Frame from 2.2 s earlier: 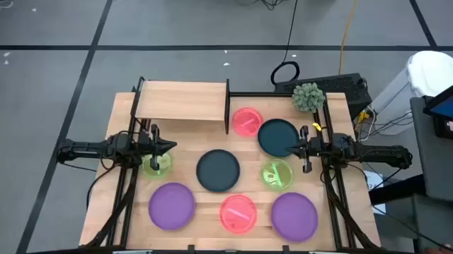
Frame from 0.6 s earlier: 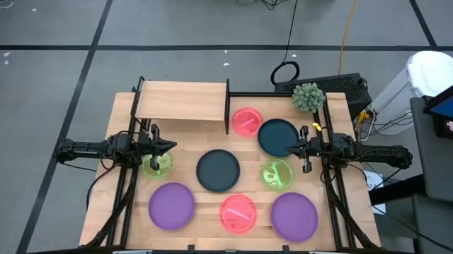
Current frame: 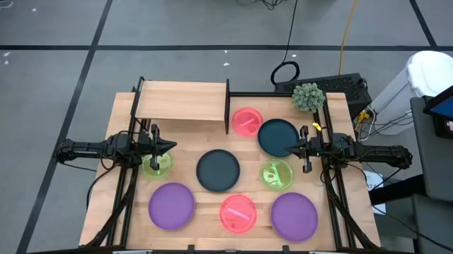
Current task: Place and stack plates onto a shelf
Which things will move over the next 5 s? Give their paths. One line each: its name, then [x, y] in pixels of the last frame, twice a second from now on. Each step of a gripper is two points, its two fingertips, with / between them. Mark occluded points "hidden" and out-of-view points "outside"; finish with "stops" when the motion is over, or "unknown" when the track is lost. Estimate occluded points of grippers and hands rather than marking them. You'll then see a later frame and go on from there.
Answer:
robot's left gripper: [177, 144]/[177, 145] [177, 144]/[177, 145] [177, 144]/[177, 145] [177, 144]/[177, 145] [177, 144]/[177, 145] [177, 144]/[177, 145] [177, 144]/[177, 145] [177, 144]/[177, 145] [174, 141]/[174, 142] [168, 131]/[168, 132] [177, 119]/[177, 119]
robot's right gripper: [283, 150]/[283, 150] [283, 150]/[283, 150] [283, 150]/[283, 150] [284, 147]/[284, 147] [287, 136]/[287, 136] [281, 125]/[281, 125] [274, 124]/[274, 124] [272, 139]/[272, 139] [270, 143]/[270, 143] stops

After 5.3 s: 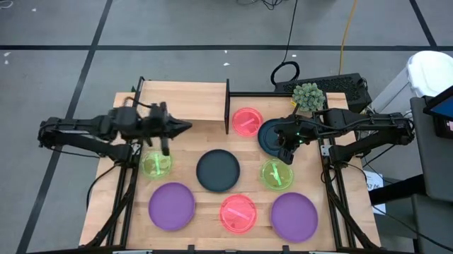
robot's left gripper: [194, 125]/[194, 126] [215, 128]/[215, 128] [209, 125]/[209, 125] [203, 118]/[203, 119] [208, 128]/[208, 128] [210, 141]/[210, 141] [210, 149]/[210, 149] [209, 155]/[210, 155] [209, 155]/[210, 155] [210, 154]/[210, 154] [209, 150]/[209, 150]
robot's right gripper: [273, 144]/[273, 144] [278, 145]/[278, 145] [279, 145]/[279, 145] [279, 142]/[279, 142] [290, 135]/[290, 135] [301, 146]/[301, 146] [296, 147]/[300, 146] [295, 144]/[302, 144] [296, 145]/[298, 145] [296, 143]/[296, 143] [294, 140]/[294, 140]

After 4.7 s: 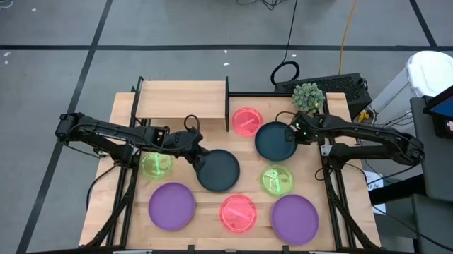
dark teal plate: [276, 141] [273, 134] [268, 117] [261, 100] [255, 89] [254, 86] [254, 85] [254, 84] [253, 86] stops
robot's left gripper: [210, 152]/[210, 153] [209, 148]/[210, 148] [220, 134]/[223, 138] [217, 108]/[224, 117] [222, 92]/[231, 100] [223, 86]/[234, 93] [226, 87]/[230, 89] [225, 86]/[229, 88] [225, 84]/[228, 86] [225, 84]/[226, 84] [225, 83]/[225, 84]
robot's right gripper: [296, 141]/[296, 141] [292, 136]/[292, 136] [287, 120]/[287, 120] [281, 92]/[281, 92] [275, 79]/[275, 79] [275, 77]/[275, 77] [277, 76]/[277, 76] [277, 76]/[277, 76] [277, 76]/[277, 76] [273, 80]/[277, 77] [267, 90]/[275, 83]

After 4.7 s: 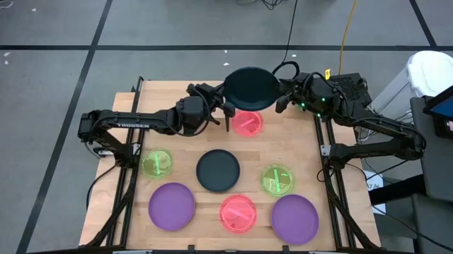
dark teal plate: [252, 89] [251, 89] [229, 85] [208, 82] [188, 85] [172, 88] [166, 85] [166, 87] [168, 95] [166, 96] [165, 97]
robot's left gripper: [226, 85]/[226, 85] [225, 83]/[225, 83] [209, 79]/[209, 79] [181, 80]/[181, 80] [162, 94]/[163, 94] [152, 103]/[152, 102] [158, 103]/[158, 102] [150, 105]/[150, 105] [154, 112]/[154, 112] [152, 114]/[152, 113] [149, 115]/[150, 113]
robot's right gripper: [270, 85]/[278, 79] [267, 91]/[274, 84] [267, 92]/[274, 86] [267, 95]/[272, 88] stops

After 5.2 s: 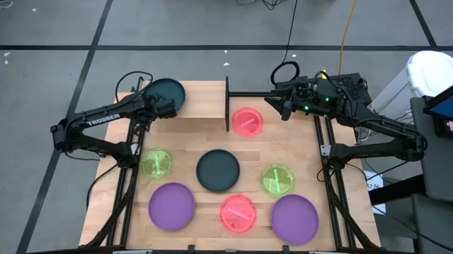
robot's left gripper: [148, 115]/[150, 112] [148, 117]/[152, 113] [166, 110]/[172, 110] [187, 109]/[190, 111] [196, 102]/[197, 102] [191, 103]/[192, 103] [186, 103]/[186, 103] [183, 104]/[183, 104] [183, 104]/[184, 104] [185, 112]/[185, 112] [189, 125]/[189, 125]
robot's right gripper: [265, 98]/[270, 91] [265, 97]/[270, 91] [265, 97]/[270, 92] [266, 93]/[271, 91] [267, 91]/[272, 88] [267, 90]/[272, 88] [267, 90]/[272, 88] [267, 90]/[272, 88] [266, 90]/[272, 88] [264, 104]/[270, 103] [265, 128]/[273, 126]

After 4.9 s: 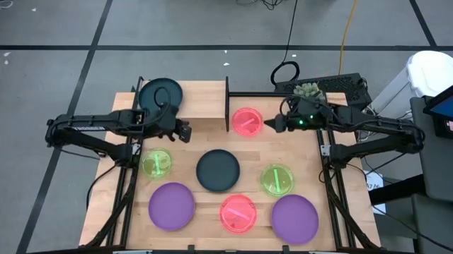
translucent green plate: [277, 181] [277, 181] [277, 181] [277, 181] [277, 181] [276, 181] [275, 180] [272, 180] [261, 177] [251, 169] [246, 145]
robot's left gripper: [189, 123]/[189, 123] [191, 136]/[191, 136] [189, 154]/[189, 154] [191, 170]/[191, 170] [195, 174]/[195, 174] [195, 174]/[195, 174] [195, 174]/[195, 174] [195, 174]/[195, 174] [193, 171]/[193, 171] [187, 162]/[187, 162] [188, 155]/[188, 155]
robot's right gripper: [264, 123]/[272, 121] [273, 151]/[281, 147] [286, 163]/[295, 158] [286, 171]/[296, 167] [286, 173]/[292, 171] [285, 175]/[290, 173] [287, 174]/[289, 173] [285, 174]/[285, 174] [277, 173]/[277, 173] [267, 169]/[267, 169] [263, 145]/[263, 145]

